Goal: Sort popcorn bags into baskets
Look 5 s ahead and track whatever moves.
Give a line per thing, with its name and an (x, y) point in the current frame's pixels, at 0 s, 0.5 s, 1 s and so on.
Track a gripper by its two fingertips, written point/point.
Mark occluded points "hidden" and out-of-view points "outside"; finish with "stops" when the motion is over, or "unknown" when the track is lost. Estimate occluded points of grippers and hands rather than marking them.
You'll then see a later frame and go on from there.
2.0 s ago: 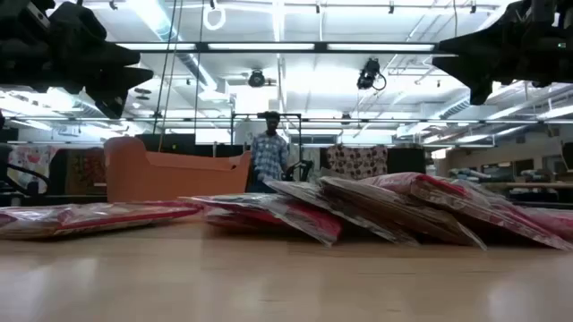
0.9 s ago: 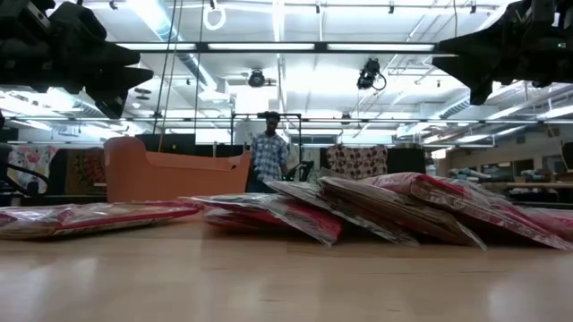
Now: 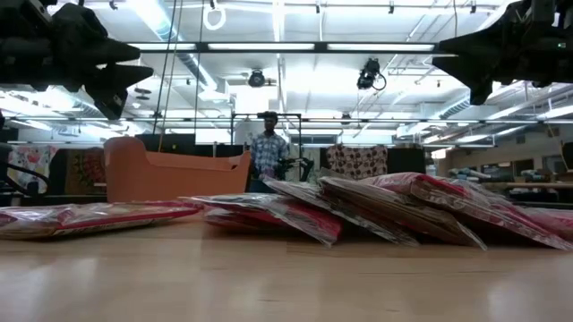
red popcorn bag: (95, 218) (95, 218) (95, 218) (95, 218) (95, 218) (95, 218) (93, 218) (85, 219) (87, 210) (161, 161) (183, 109)
robot's left gripper: (151, 72)/(141, 55) (162, 75)/(159, 61) (172, 85)/(169, 74) (174, 140)/(171, 129) (166, 168)/(164, 161) (167, 198)/(159, 199) (180, 204)/(171, 202) (164, 221)/(152, 219) (146, 189)/(146, 189) (194, 111)/(194, 111) (195, 65)/(195, 65)

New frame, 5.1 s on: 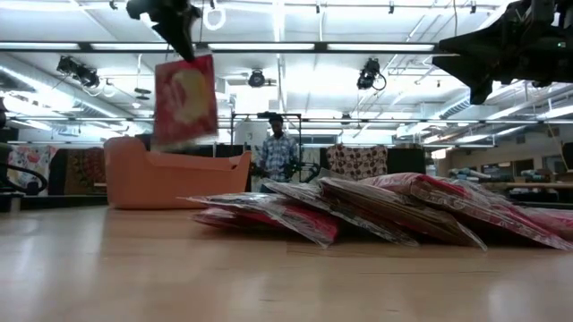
red popcorn bag: (185, 102) (161, 120) (159, 150) hidden hidden hidden hidden hidden hidden hidden hidden
red popcorn bag: (273, 214) (273, 214) (273, 214) (273, 214) (273, 213) (274, 213) (275, 212) (279, 213) (284, 215) (279, 176) (274, 135)
red popcorn bag: (247, 219) (247, 219) (247, 219) (247, 219) (247, 220) (247, 220) (247, 221) (249, 221) (251, 221) (255, 219) (260, 218)
red and brown popcorn bag: (400, 210) (400, 210) (400, 210) (400, 210) (400, 210) (400, 210) (401, 210) (403, 211) (405, 211) (417, 213) (428, 216)
white printed popcorn bag: (343, 211) (343, 211) (343, 211) (343, 211) (343, 211) (343, 211) (343, 211) (346, 212) (348, 212) (360, 216) (374, 221)
red popcorn bag: (467, 207) (467, 207) (467, 207) (467, 207) (467, 207) (467, 207) (468, 207) (469, 207) (471, 207) (475, 206) (480, 205)
robot's left gripper: (190, 62)/(190, 62) (167, 79)/(166, 79) (155, 122)/(154, 122) (194, 136)/(187, 140) (232, 143)/(224, 148) (234, 173)/(221, 180) (233, 205)/(206, 225) (255, 183)/(232, 206) (258, 197)/(233, 220) (269, 212)/(262, 219) (269, 145)/(269, 145)

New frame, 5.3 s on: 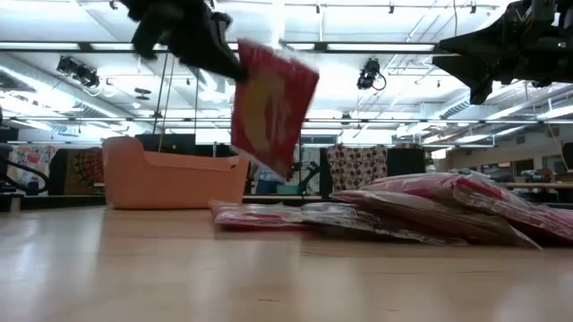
red popcorn bag: (271, 107) (216, 105) (177, 131) hidden hidden hidden hidden hidden hidden hidden hidden
red popcorn bag: (262, 216) (262, 216) (262, 216) (262, 216) (262, 216) (262, 216) (262, 216) (262, 216) (264, 216) (268, 217) (274, 219)
robot's left gripper: (246, 77)/(246, 77) (195, 81)/(195, 81) (166, 105)/(166, 105) (167, 145)/(168, 144) (220, 128)/(215, 130) (256, 138)/(241, 142) (240, 178)/(226, 179) (218, 199)/(221, 196) (214, 210)/(217, 205) (226, 211)/(227, 206) (240, 210)/(240, 210)

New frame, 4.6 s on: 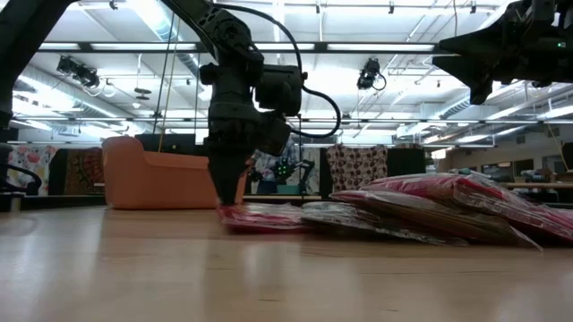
red popcorn bag: (269, 217) (275, 219) (254, 200) (221, 171) (196, 144) (171, 117) (163, 130) hidden hidden hidden hidden
robot's left gripper: (228, 210)/(228, 206) (239, 210)/(239, 210) (231, 175)/(231, 174) (209, 117)/(209, 117) (194, 68)/(194, 68) (170, 63)/(170, 63) (156, 103)/(156, 103) (198, 121)/(194, 124) (251, 133)/(242, 140) (316, 153)/(308, 163) (314, 160)/(303, 168)

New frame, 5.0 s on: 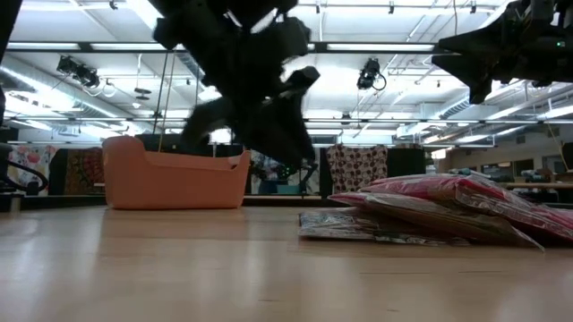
red and brown popcorn bag: (436, 217) (436, 217) (436, 217) (422, 207) (408, 196) (347, 204) (304, 212) (305, 213) (311, 211) (325, 207) (303, 175)
white printed popcorn bag: (381, 227) (381, 227) (381, 227) (380, 227) (378, 227) (316, 228) (269, 228) (269, 228) (271, 228) (276, 227) (277, 227)
red popcorn bag: (483, 205) (483, 205) (483, 205) (486, 204) (488, 202) (482, 217) (476, 229) stops
robot's left gripper: (314, 160)/(303, 168) (305, 148)/(296, 157) (349, 180)/(331, 207) (357, 183)/(344, 205) (341, 183)/(341, 183) (277, 125)/(277, 125) (261, 103)/(259, 104) (263, 174)/(232, 193) (264, 199)/(240, 216) (259, 216)/(257, 217) (258, 162)/(258, 162)
robot's right gripper: (437, 44)/(431, 59) (436, 36)/(432, 52) (436, 33)/(431, 50) (435, 35)/(431, 52) (435, 35)/(431, 52) (428, 51)/(423, 68) (426, 49)/(421, 67) (425, 51)/(420, 68) stops

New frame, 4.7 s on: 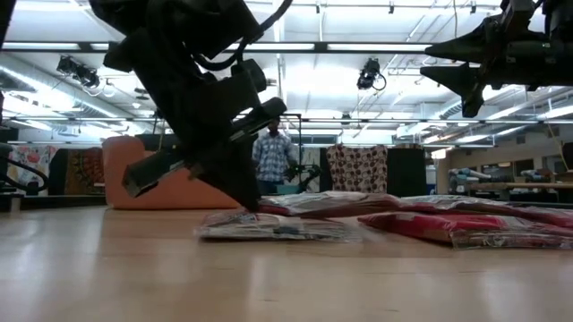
red and brown popcorn bag: (330, 205) (278, 149) (228, 99) (193, 123) (187, 166) hidden hidden hidden hidden hidden hidden
robot's left gripper: (258, 212)/(257, 213) (240, 117)/(240, 117) (201, 83)/(201, 83) (176, 103)/(176, 103) (169, 144)/(169, 144) (175, 147)/(176, 147) (234, 129)/(226, 131) (252, 165)/(224, 175) (281, 169)/(261, 174) (255, 187)/(235, 191) (237, 171)/(226, 177)
robot's right gripper: (423, 53)/(419, 71) (423, 53)/(419, 71) (423, 53)/(419, 70) (423, 52)/(419, 69) (423, 52)/(419, 69) (423, 54)/(418, 71) (421, 59)/(417, 76) (421, 62)/(416, 80) (417, 64)/(413, 82) (404, 90)/(402, 104) (407, 123)/(403, 129)

